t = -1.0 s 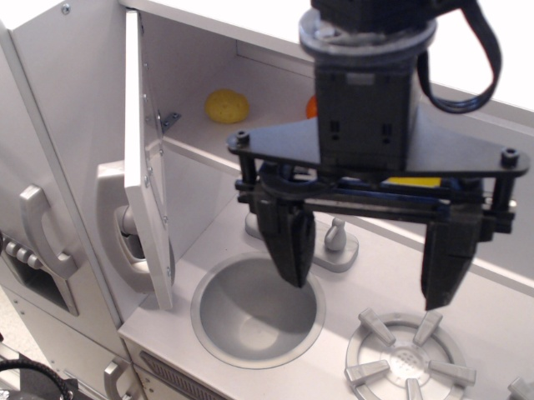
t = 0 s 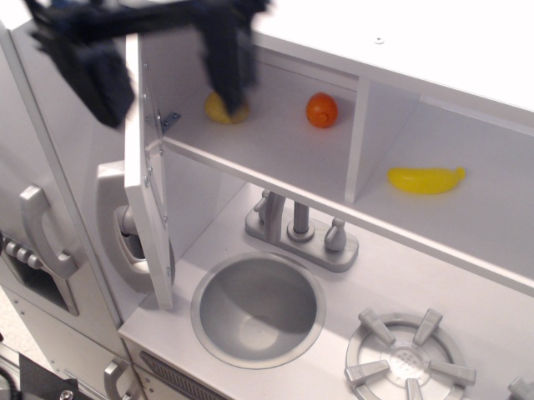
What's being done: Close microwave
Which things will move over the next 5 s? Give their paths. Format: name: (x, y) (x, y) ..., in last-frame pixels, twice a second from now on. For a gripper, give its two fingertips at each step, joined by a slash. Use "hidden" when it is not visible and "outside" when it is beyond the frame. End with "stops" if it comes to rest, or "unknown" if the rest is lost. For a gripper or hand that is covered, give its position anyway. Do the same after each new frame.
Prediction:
white microwave door: (145, 157) (145, 157) (145, 157) (169, 149) (193, 142) (216, 135) (221, 133) (221, 133) (221, 133) (225, 132) (239, 122)
black robot gripper: (115, 127)/(232, 114) (69, 109)/(158, 100) (82, 122)/(159, 114) (127, 128)/(212, 121) (171, 135)/(265, 127) (216, 142)/(318, 134) (197, 151)/(291, 146) (161, 162)/(245, 159) (125, 172)/(198, 173) (145, 176)/(215, 177) (166, 163)/(234, 162)

